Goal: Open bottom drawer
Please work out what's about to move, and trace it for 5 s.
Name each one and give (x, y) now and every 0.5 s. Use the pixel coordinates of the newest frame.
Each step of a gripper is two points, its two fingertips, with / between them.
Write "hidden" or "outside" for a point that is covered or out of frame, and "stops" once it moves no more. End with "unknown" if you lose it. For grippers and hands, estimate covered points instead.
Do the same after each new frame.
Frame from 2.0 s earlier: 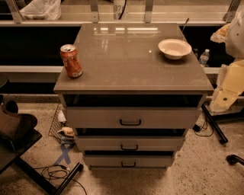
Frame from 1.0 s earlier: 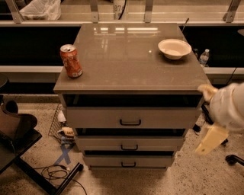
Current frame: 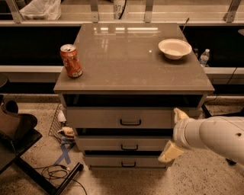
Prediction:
robot gripper with yellow fingers: (175, 109)/(160, 160) (174, 119)/(158, 168) (172, 128)/(156, 177) (174, 140)/(160, 184) (176, 152)/(165, 191) (174, 159)/(165, 193) (166, 155)/(161, 193) (166, 154)/(161, 192) (165, 153)/(161, 190) (164, 153)/(160, 189) (163, 153)/(158, 187)

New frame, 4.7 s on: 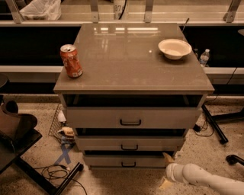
grey drawer with black handle: (129, 160) (129, 160) (129, 160) (129, 160) (129, 160) (129, 161) (128, 163) (128, 164) (129, 165) (128, 166) (128, 168)
robot gripper with yellow fingers: (164, 153)/(159, 189) (162, 152)/(157, 186) (161, 152)/(156, 185) (161, 152)/(156, 184) (159, 153)/(155, 179) (158, 156)/(155, 173) (156, 160)/(156, 168) (156, 161)/(156, 169) (156, 163)/(157, 170) (157, 167)/(157, 174) (158, 170)/(159, 177)

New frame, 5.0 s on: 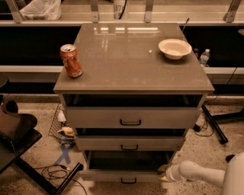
robot gripper with yellow fingers: (158, 170)/(159, 177) (173, 180)/(172, 184) (183, 184)/(183, 186) (182, 183)/(183, 186) (175, 177)/(175, 180) (171, 177)/(171, 180) (171, 177)/(171, 180) (173, 170)/(170, 189) (177, 162)/(173, 193) (173, 162)/(170, 193) (167, 163)/(166, 193)

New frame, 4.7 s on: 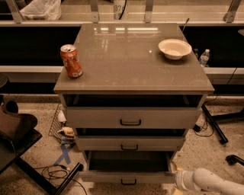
grey drawer with black handle: (128, 168) (128, 168) (128, 168) (128, 168) (128, 169) (128, 170) (128, 171) (128, 173) (128, 174) stops
robot gripper with yellow fingers: (172, 162)/(169, 193) (165, 163)/(165, 193) (162, 166)/(163, 193) (160, 169)/(161, 193) (159, 170)/(158, 188) (159, 173)/(158, 188) (158, 177)/(158, 187) (157, 180)/(158, 189) (158, 183)/(159, 191) (159, 185)/(160, 193) (160, 187)/(161, 193)

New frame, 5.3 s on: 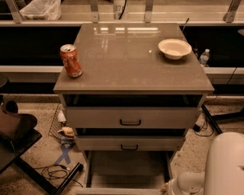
robot gripper with yellow fingers: (161, 189)/(162, 193) (170, 193)/(170, 193) (177, 193)/(177, 193) (176, 193)/(176, 193) (172, 192)/(172, 193) (164, 184)/(164, 187) (156, 179)/(156, 182) (154, 178)/(154, 181) (151, 177)/(151, 180) (148, 177)/(148, 180) (147, 176)/(147, 179)

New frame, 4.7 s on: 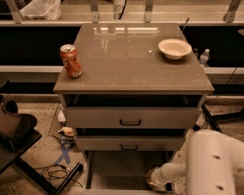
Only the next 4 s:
grey drawer with black handle: (128, 177) (128, 177) (128, 178) (128, 180) (128, 181) stops
robot gripper with yellow fingers: (146, 176)/(146, 179) (147, 176)/(147, 179) (149, 182)/(149, 185) (152, 189)/(152, 192) (154, 193)/(154, 193) (160, 193)/(160, 193) (161, 193)/(161, 193) (161, 193)/(161, 193) (159, 191)/(160, 193)

